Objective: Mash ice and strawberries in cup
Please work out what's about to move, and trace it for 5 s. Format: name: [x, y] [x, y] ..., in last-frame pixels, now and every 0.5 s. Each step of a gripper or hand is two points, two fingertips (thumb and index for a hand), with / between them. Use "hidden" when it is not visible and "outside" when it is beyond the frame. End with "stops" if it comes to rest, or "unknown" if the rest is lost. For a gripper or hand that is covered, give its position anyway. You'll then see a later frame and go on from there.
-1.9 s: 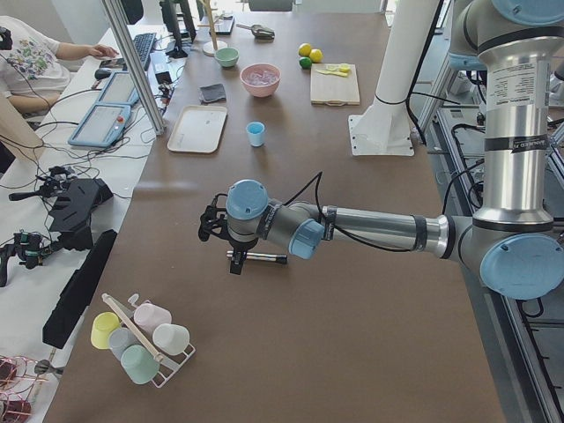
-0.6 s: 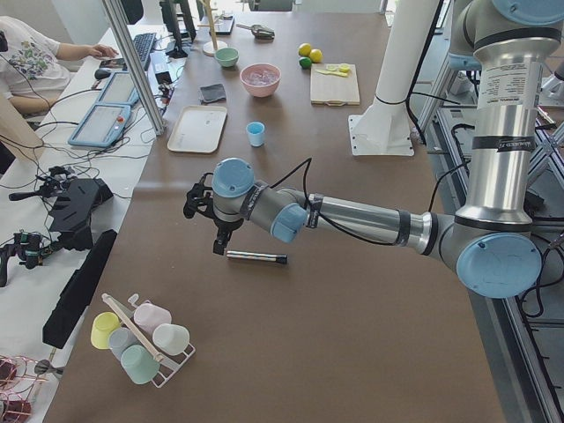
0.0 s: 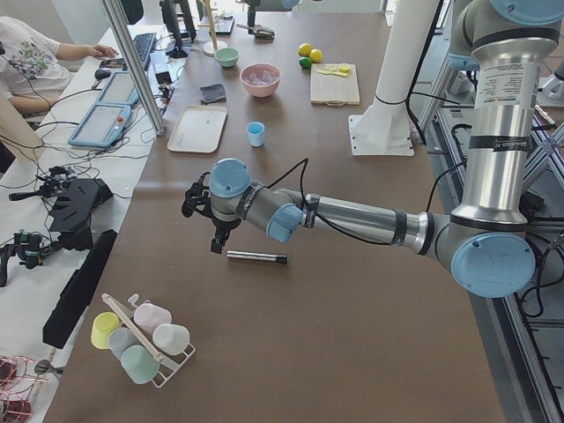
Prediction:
hand on the left: [109, 56]/[119, 53] [109, 56]/[119, 53] outside outside outside outside outside outside [97, 55]/[102, 49] [99, 56]/[103, 51] [101, 58]/[105, 52]
robot's right gripper: [249, 34]/[248, 27] [252, 53]/[251, 46] [255, 70]/[253, 60] [257, 77]/[255, 68] [256, 81]/[254, 72] [258, 86]/[256, 78] [260, 87]/[259, 79] stops

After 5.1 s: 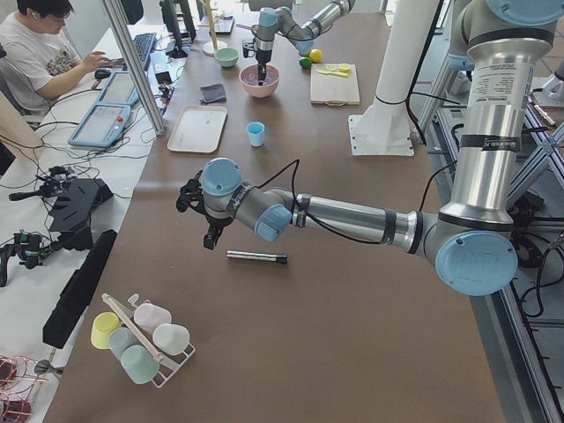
clear ice cube: [261, 84] [254, 77] [248, 72] [243, 76] [248, 94] [252, 113] [253, 120] [254, 126] hidden hidden hidden
robot's right gripper: [259, 86]/[259, 82] [256, 82]/[255, 79] [247, 73]/[247, 70] [243, 77]/[243, 74] [246, 99]/[247, 96] [249, 114]/[250, 110] [245, 124]/[246, 120] [251, 129]/[252, 125] [250, 128]/[251, 124] [249, 128]/[250, 123] [245, 123]/[246, 112]

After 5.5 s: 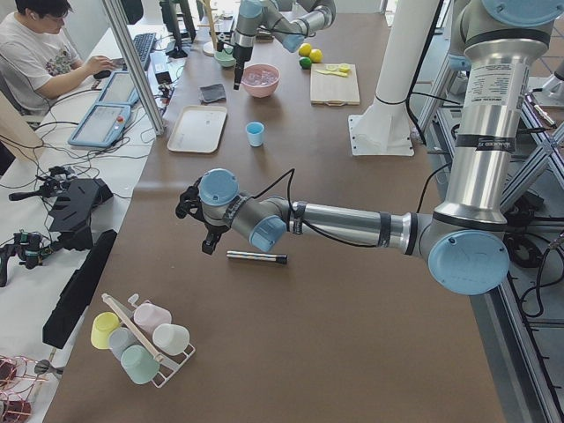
robot's right gripper: [235, 89]/[236, 79] [243, 65]/[240, 55] [251, 71]/[245, 62] [255, 79]/[248, 69] [259, 84]/[253, 76] [259, 85]/[255, 80] [258, 87]/[254, 82] [257, 87]/[254, 83] [256, 86]/[255, 83] [252, 81]/[250, 79] [247, 81]/[246, 78]

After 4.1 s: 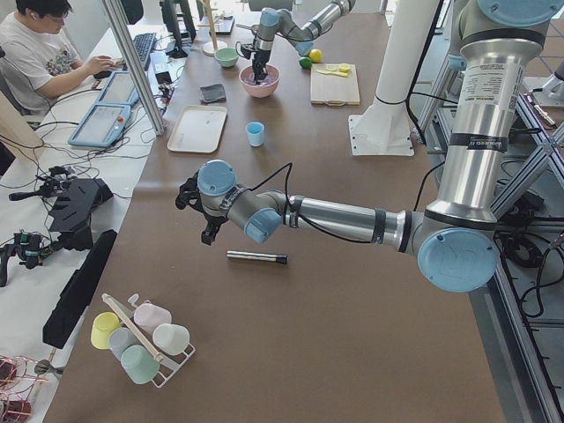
clear ice cube: [259, 83] [253, 78] [250, 91] [248, 106] [248, 118] [251, 124] [252, 127] hidden hidden hidden hidden
robot's right gripper: [256, 85]/[254, 83] [250, 79]/[249, 77] [246, 85]/[245, 82] [245, 104]/[244, 101] [243, 120]/[243, 117] [248, 128]/[247, 125] [250, 130]/[250, 126] [251, 130]/[250, 126] [248, 129]/[247, 123] [242, 120]/[241, 109] [241, 93]/[240, 84]

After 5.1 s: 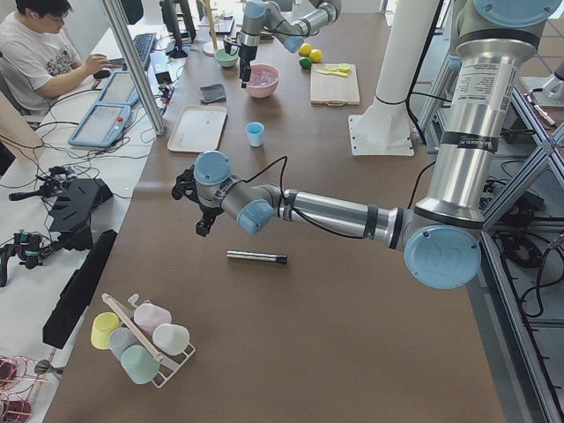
hand on the left: [100, 59]/[107, 56] [100, 59]/[106, 56] [100, 58]/[105, 56] [100, 58]/[105, 56] [98, 58]/[102, 55] [96, 58]/[100, 54] [95, 58]/[99, 54] stops
robot's right gripper: [242, 88]/[240, 80] [248, 75]/[245, 68] [250, 71]/[247, 63] [252, 76]/[249, 68] [252, 79]/[248, 71] [257, 82]/[252, 75] [260, 87]/[254, 80] stops

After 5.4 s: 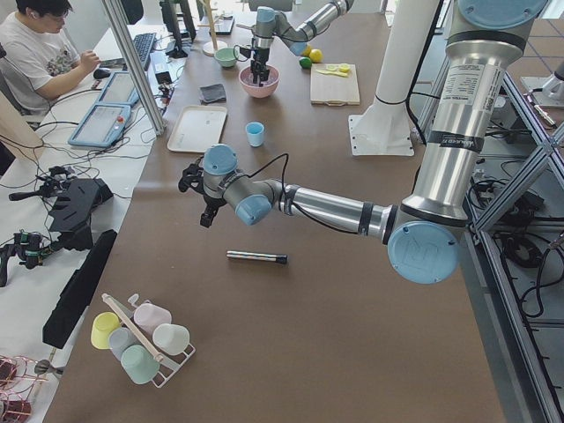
clear ice cube: [258, 85] [258, 85] [257, 84] [256, 83] [253, 84] [249, 87] [246, 93] [250, 108] [252, 118] [253, 122] [253, 123]
hand on the left: [91, 56]/[94, 51] [91, 56]/[95, 53] [82, 53]/[83, 48] [73, 50]/[70, 42] [67, 48]/[63, 39] stops
hand on the right: [95, 63]/[100, 59] [95, 63]/[100, 60] [83, 60]/[84, 56] [68, 55]/[66, 51] [59, 53]/[54, 47] [58, 52]/[53, 45] [58, 51]/[53, 44] [59, 51]/[58, 43] stops
robot's left gripper: [209, 224]/[221, 202] [209, 223]/[221, 201] [209, 223]/[221, 201] [210, 223]/[222, 201] [210, 223]/[222, 201] [211, 222]/[223, 200] [212, 221]/[224, 200] [217, 219]/[229, 198] [219, 216]/[230, 195] [222, 216]/[233, 195] [223, 215]/[234, 194]
robot's right gripper: [259, 88]/[254, 84] [259, 89]/[254, 85] [257, 88]/[255, 86] [257, 88]/[255, 86] [252, 81]/[250, 79] [246, 78]/[244, 76] [243, 94]/[242, 91] [248, 111]/[247, 107] [250, 117]/[249, 113] [250, 122]/[250, 119] [250, 124]/[250, 120]

